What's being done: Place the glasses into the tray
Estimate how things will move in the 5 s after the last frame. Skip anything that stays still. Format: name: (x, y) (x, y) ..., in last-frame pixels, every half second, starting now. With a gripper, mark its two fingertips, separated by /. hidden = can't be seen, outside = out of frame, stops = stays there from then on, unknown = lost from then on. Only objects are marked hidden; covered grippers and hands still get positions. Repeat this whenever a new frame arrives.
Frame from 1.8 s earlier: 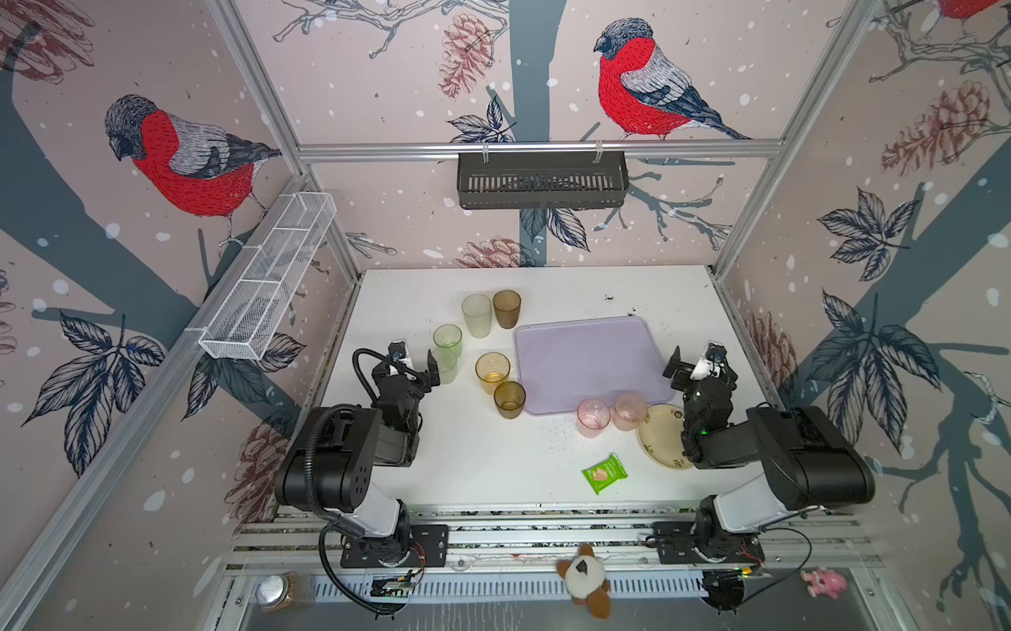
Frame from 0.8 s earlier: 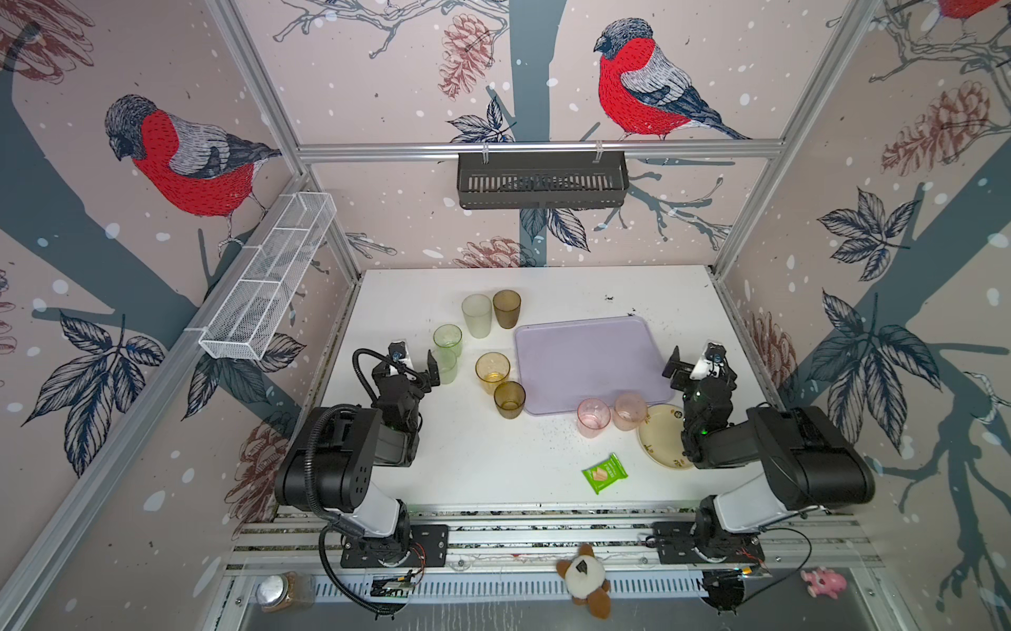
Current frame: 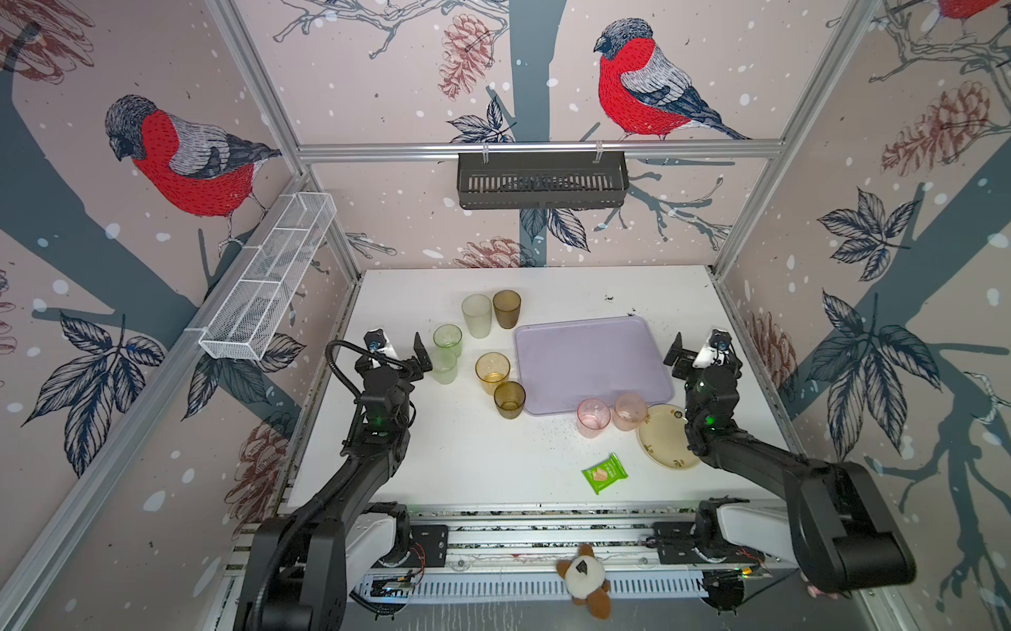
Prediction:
robot's left gripper: (376, 345)/(417, 335) (391, 357)/(428, 340) (456, 354)/(496, 345) (514, 363)/(555, 359) (526, 365)/(566, 369) (534, 358)/(572, 367) stops
robot's right gripper: (679, 335)/(723, 346) (668, 313)/(710, 326) (642, 337)/(683, 345) (631, 354)/(671, 357) (636, 381)/(674, 385) (633, 392)/(666, 396) (628, 402)/(653, 403) (633, 407)/(650, 408) stops

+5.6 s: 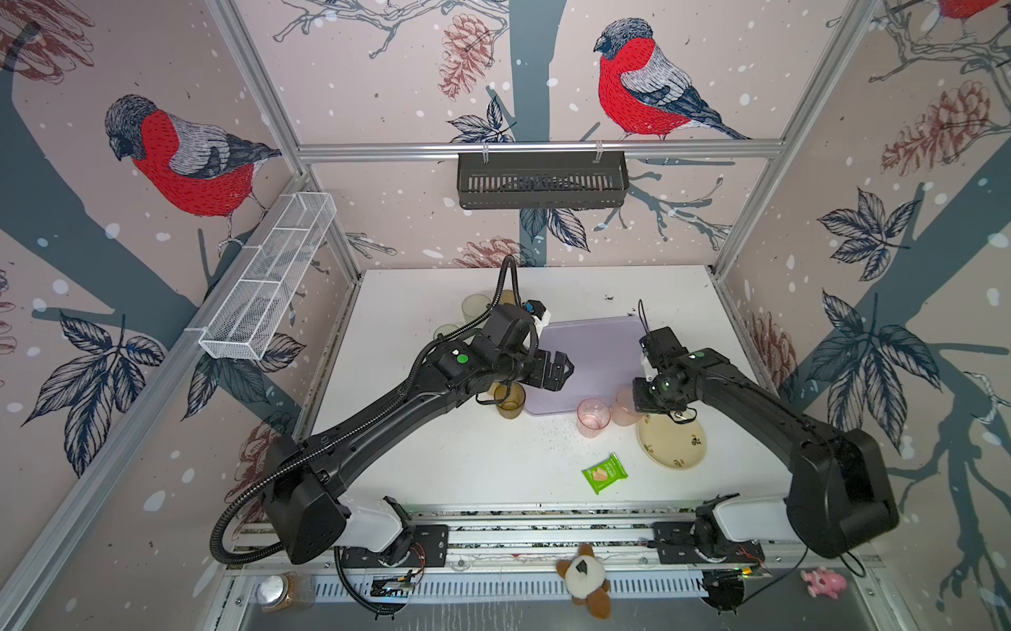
peach-pink frosted glass: (627, 405) (627, 390) (637, 371) (650, 352) (657, 336) (654, 327) (641, 320) stops
robot's right gripper: (641, 406)/(645, 406) (641, 390)/(645, 391) (650, 370)/(653, 370) (665, 351)/(668, 352) (671, 336)/(674, 336) (667, 326)/(671, 326) (652, 317)/(655, 318) stops

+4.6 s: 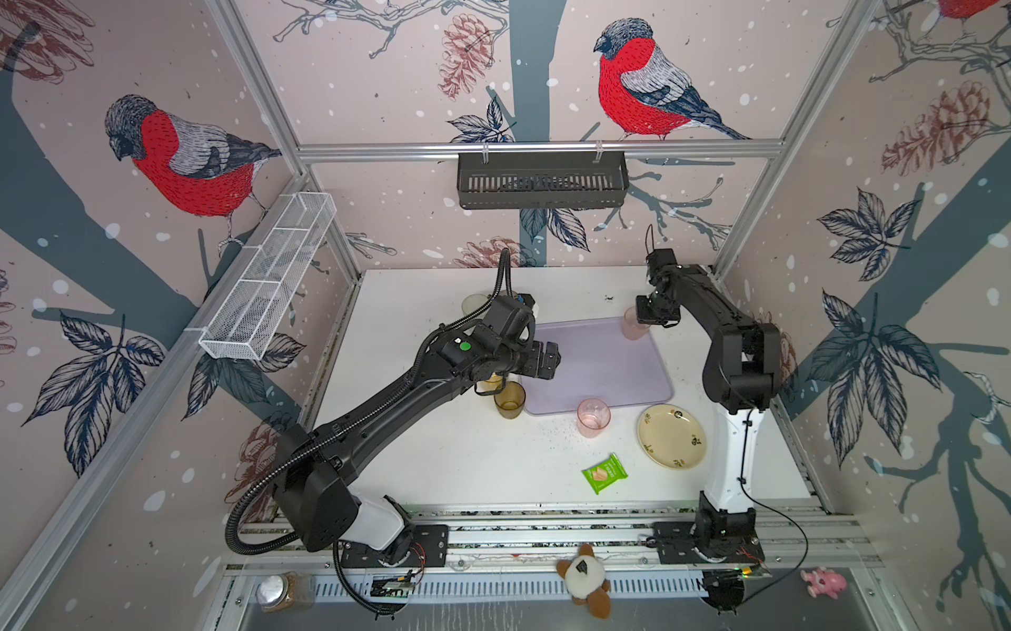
robot's left gripper: (520, 352)/(559, 359) (520, 352)/(559, 359) (520, 353)/(559, 360) (519, 353)/(558, 360) (517, 356)/(556, 363) (520, 356)/(558, 363) (519, 365)/(556, 375) (520, 382)/(554, 402) (517, 394)/(548, 421) (528, 400)/(556, 429) (537, 403)/(565, 436)
robot's right gripper: (647, 322)/(650, 322) (646, 322)/(649, 322) (642, 321)/(651, 321) (638, 310)/(655, 310) (621, 310)/(647, 307) (614, 321)/(642, 316) (604, 358)/(630, 351) (595, 390)/(618, 382) (594, 407)/(615, 400) stops

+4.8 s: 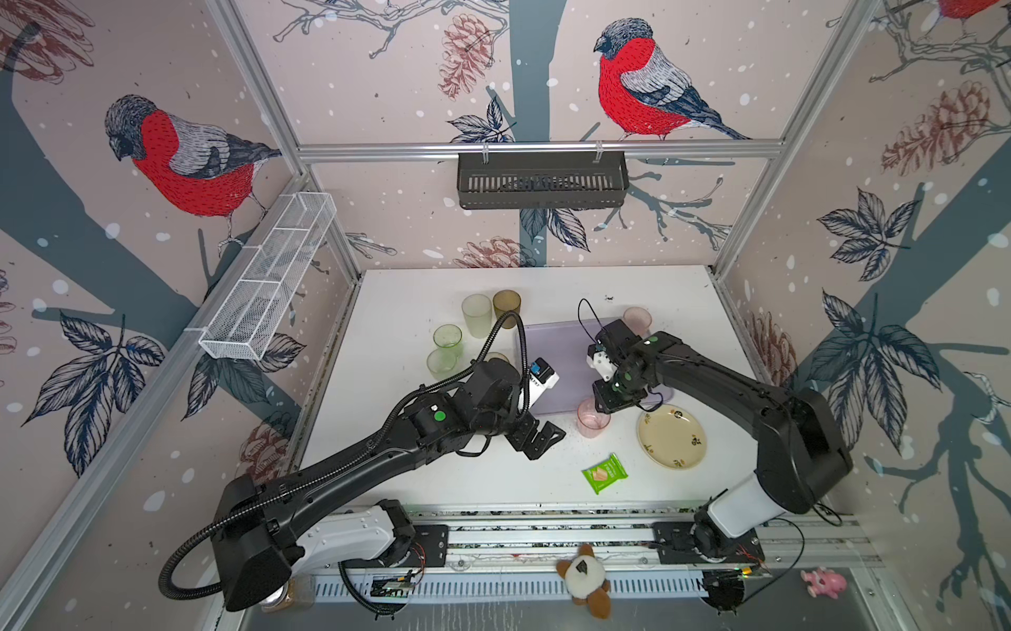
clear pink glass: (592, 416) (592, 416) (592, 416) (592, 416) (593, 416) (594, 416) (593, 414) (598, 407) (614, 389) (631, 371) (645, 363)
robot's left gripper: (535, 403)/(563, 435) (537, 403)/(565, 436) (538, 403)/(565, 436) (537, 404)/(565, 436) (537, 402)/(565, 435) (535, 399)/(564, 432) (535, 398)/(564, 431) (536, 398)/(565, 430) (538, 393)/(568, 425) (545, 390)/(574, 423) (553, 380)/(584, 411)
robot's right gripper: (596, 410)/(610, 405) (598, 410)/(608, 406) (599, 409)/(607, 406) (600, 409)/(606, 406) (600, 408)/(606, 405) (601, 408)/(606, 406) (604, 408)/(606, 407) (608, 401)/(610, 400) (625, 384)/(627, 383) (643, 369)/(645, 369) (658, 359)/(660, 358)

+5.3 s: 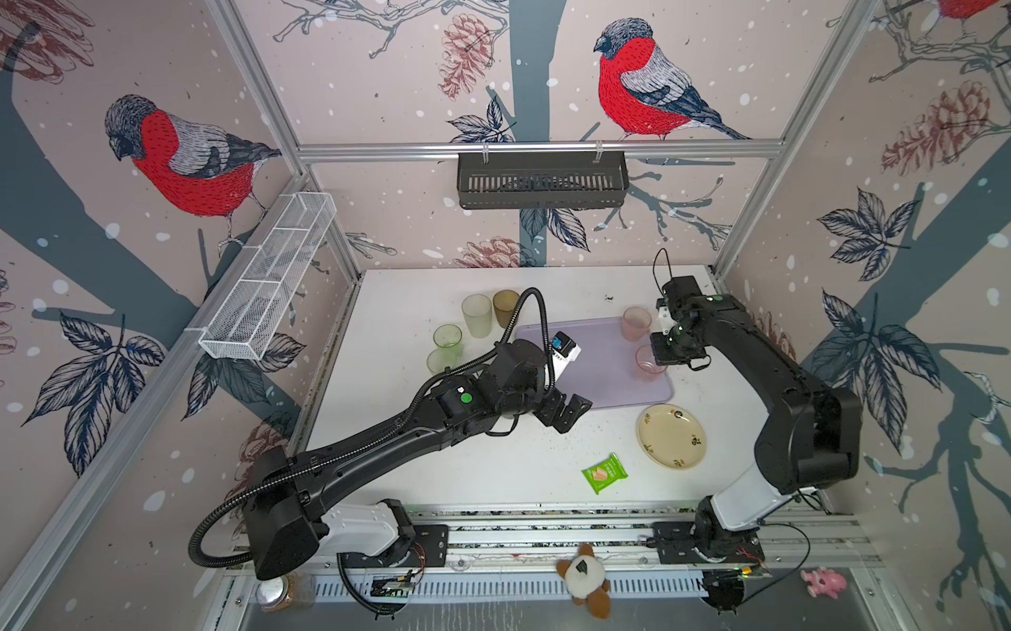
robot's left gripper: (558, 377)/(590, 406) (564, 373)/(597, 401) (570, 370)/(603, 398) (571, 371)/(604, 399) (571, 371)/(603, 399) (570, 371)/(603, 399) (569, 370)/(602, 398) (569, 369)/(602, 398) (569, 370)/(602, 398) (569, 369)/(602, 396) (558, 358)/(592, 383)
robot's right gripper: (663, 361)/(666, 360) (670, 361)/(673, 361) (668, 360)/(671, 360) (666, 359)/(669, 359) (665, 359)/(668, 359) (665, 359)/(668, 359) (665, 359)/(669, 359) (663, 359)/(671, 360) (660, 350)/(675, 350) (648, 338)/(667, 337) (622, 329)/(644, 327)

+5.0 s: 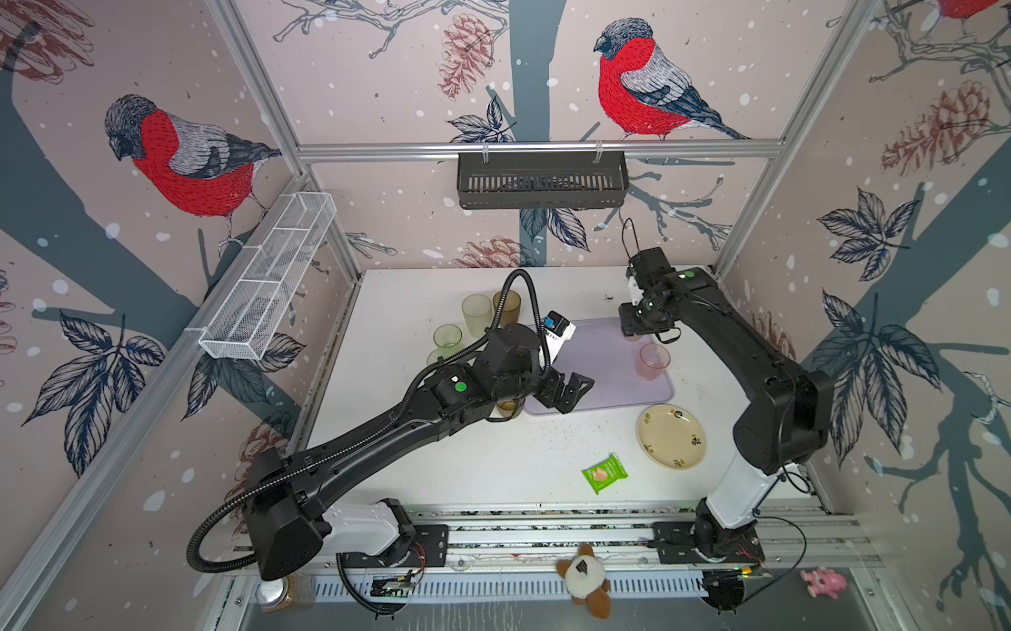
robot's left gripper: (558, 358)/(592, 383) (532, 354)/(568, 371) (493, 360)/(528, 365) (468, 370)/(503, 371) (460, 387)/(496, 387) (458, 396)/(494, 395) stops
robot's right gripper: (622, 329)/(644, 327) (588, 331)/(610, 327) (547, 343)/(569, 337) (525, 365)/(546, 357) (514, 380)/(532, 372) (513, 390)/(527, 384) (512, 395)/(523, 389) stops

